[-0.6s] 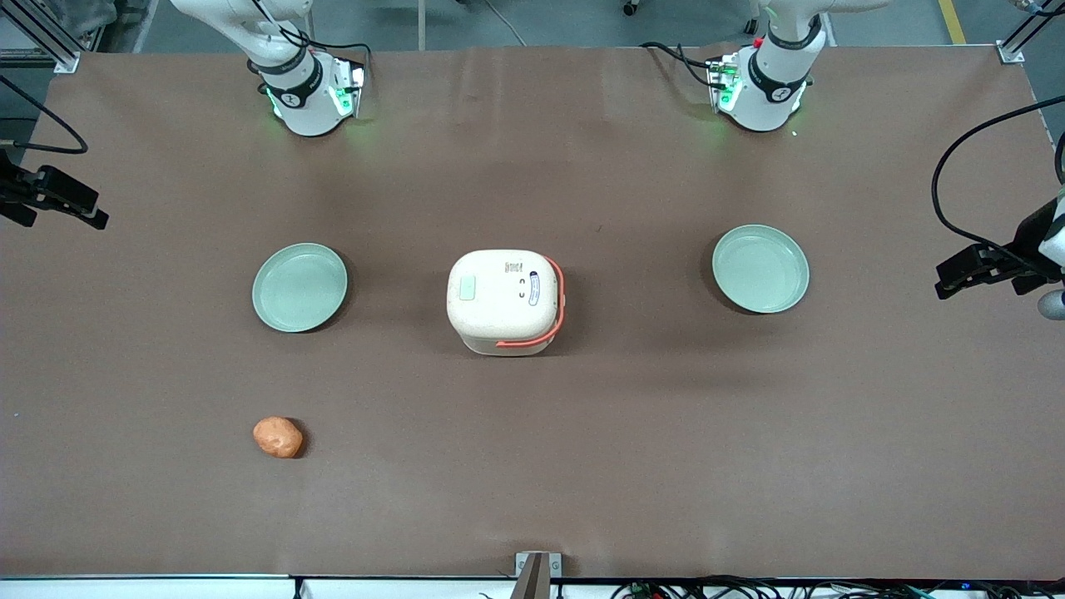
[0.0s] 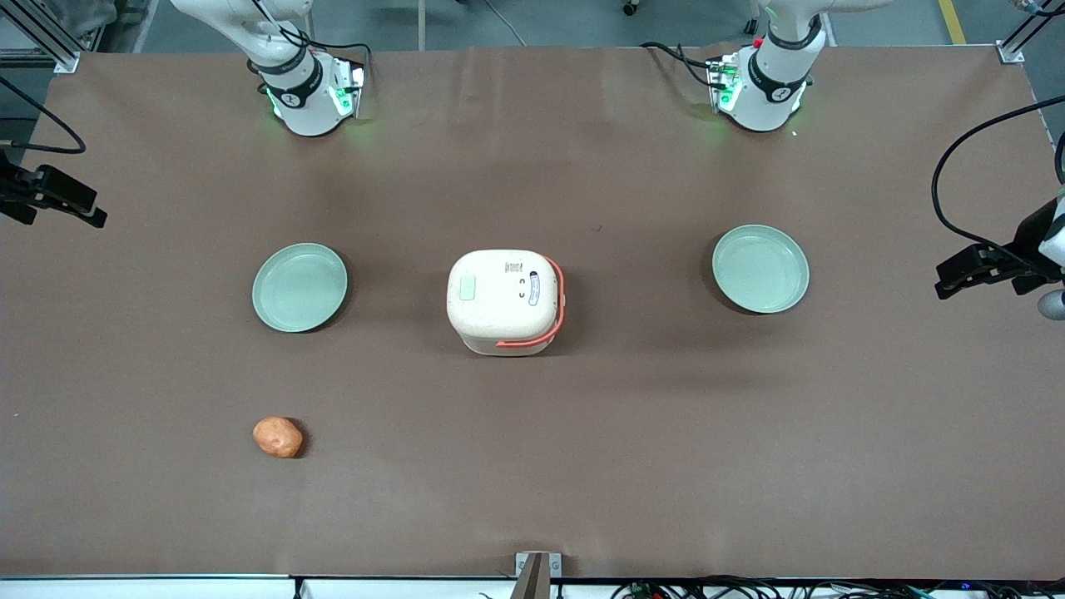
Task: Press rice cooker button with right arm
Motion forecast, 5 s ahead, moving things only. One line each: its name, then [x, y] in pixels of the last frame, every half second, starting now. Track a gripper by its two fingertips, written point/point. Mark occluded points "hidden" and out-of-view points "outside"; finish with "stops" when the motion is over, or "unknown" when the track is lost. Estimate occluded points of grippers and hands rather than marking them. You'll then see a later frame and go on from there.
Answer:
gripper: [37, 219]/[102, 222] [162, 239]/[182, 237] [315, 271]/[316, 271] [430, 277]/[431, 276] [461, 288]/[462, 288] [467, 287]/[468, 287] [468, 288]/[468, 288] [469, 289]/[469, 289] [455, 276]/[456, 276] [409, 273]/[422, 273] [272, 295]/[315, 307]

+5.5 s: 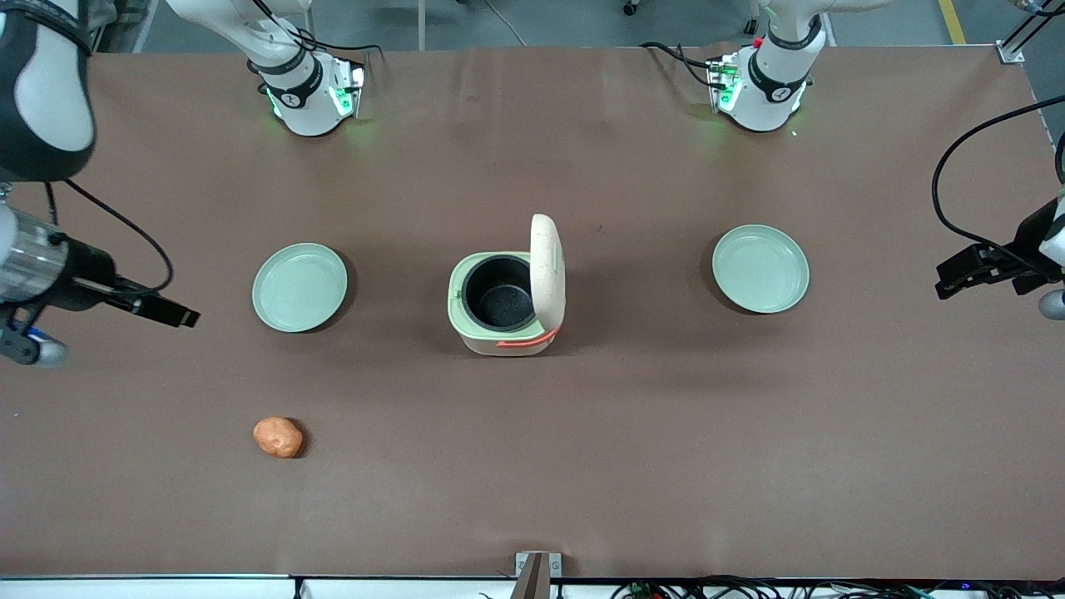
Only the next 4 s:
gripper: [144, 297]/[191, 318] [48, 263]/[106, 279] [9, 239]/[73, 248] [19, 224]/[89, 230] [27, 229]/[95, 235] [32, 221]/[99, 228] stops

